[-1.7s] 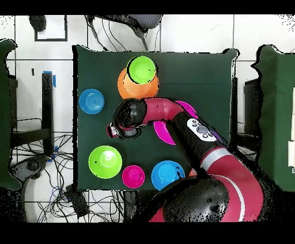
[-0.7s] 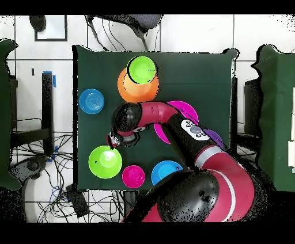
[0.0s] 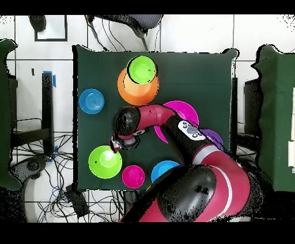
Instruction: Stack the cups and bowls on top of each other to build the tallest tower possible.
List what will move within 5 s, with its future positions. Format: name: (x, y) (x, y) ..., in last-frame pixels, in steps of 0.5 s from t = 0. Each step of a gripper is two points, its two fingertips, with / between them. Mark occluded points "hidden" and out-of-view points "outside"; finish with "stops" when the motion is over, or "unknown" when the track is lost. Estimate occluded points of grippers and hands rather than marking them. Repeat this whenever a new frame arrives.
large lime green bowl: (105, 162) (106, 162) (106, 162) (106, 159) (106, 153) (111, 138) (123, 122) (132, 113) (144, 104) (151, 95) (154, 78)
gripper: (117, 152)/(125, 150) (115, 153)/(123, 151) (115, 151)/(122, 148) (118, 149)/(118, 149) (118, 149)/(118, 149) (125, 138)/(125, 138) (140, 122)/(140, 122) (150, 114)/(150, 114) (163, 108)/(163, 108) (169, 100)/(169, 100) (174, 84)/(174, 84)

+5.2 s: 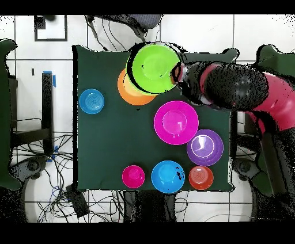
large lime green bowl: (156, 68) (159, 45) (160, 30) (159, 32) (157, 35) (154, 40) (150, 46) (148, 51) (145, 51) (140, 46) (139, 47)
gripper: (178, 69)/(178, 69) (182, 47)/(182, 47) (183, 30)/(183, 30) (182, 32)/(182, 32) (179, 35)/(179, 35) (175, 41)/(175, 41) (169, 49)/(169, 49) (167, 54)/(167, 54) (164, 54)/(164, 54) (160, 48)/(160, 48) (159, 49)/(159, 49)

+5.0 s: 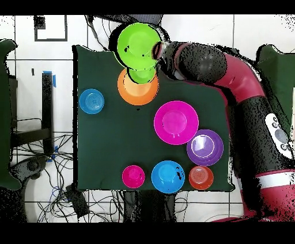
large lime green bowl: (139, 47) (140, 52) (135, 61) (136, 59) (141, 59) (144, 63) (145, 63) (145, 63) (145, 63) (145, 57) (144, 54)
gripper: (159, 49)/(159, 49) (158, 55)/(158, 55) (153, 65)/(153, 65) (155, 61)/(155, 61) (161, 61)/(161, 61) (164, 66)/(164, 66) (165, 66)/(165, 66) (165, 67)/(165, 67) (165, 66)/(165, 66) (165, 60)/(165, 60) (164, 57)/(164, 57)

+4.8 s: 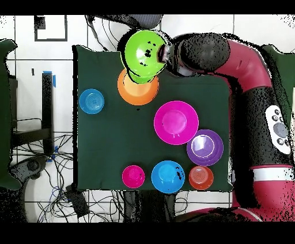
large lime green bowl: (145, 54) (142, 54) (140, 57) (138, 61) (136, 63) (136, 63) (136, 63) (136, 63) (136, 63) (137, 63) (138, 65)
gripper: (165, 57)/(165, 57) (160, 57)/(160, 57) (159, 59)/(159, 59) (156, 66)/(156, 66) (155, 68)/(155, 68) (155, 68)/(155, 68) (155, 68)/(155, 68) (155, 68)/(155, 68) (155, 68)/(155, 68) (155, 69)/(155, 69) (158, 70)/(158, 70)

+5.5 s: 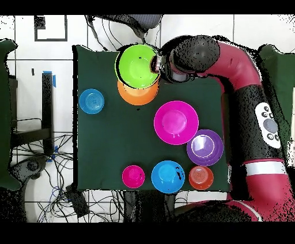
gripper: (158, 70)/(158, 70) (157, 70)/(157, 70) (152, 69)/(162, 71) (152, 69)/(162, 71) (153, 67)/(163, 69) (157, 66)/(168, 68) (169, 66)/(180, 68) (187, 64)/(198, 67) (190, 69)/(201, 72) stops

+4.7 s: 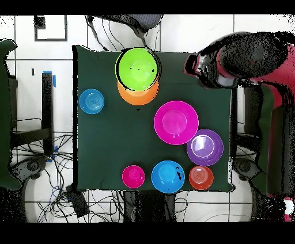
gripper: (190, 70)/(201, 73) (190, 72)/(201, 75) (189, 85)/(199, 87) (190, 95)/(200, 97) (192, 104)/(201, 105) (194, 111)/(204, 112) (196, 114)/(206, 114) (198, 116)/(207, 117) stops

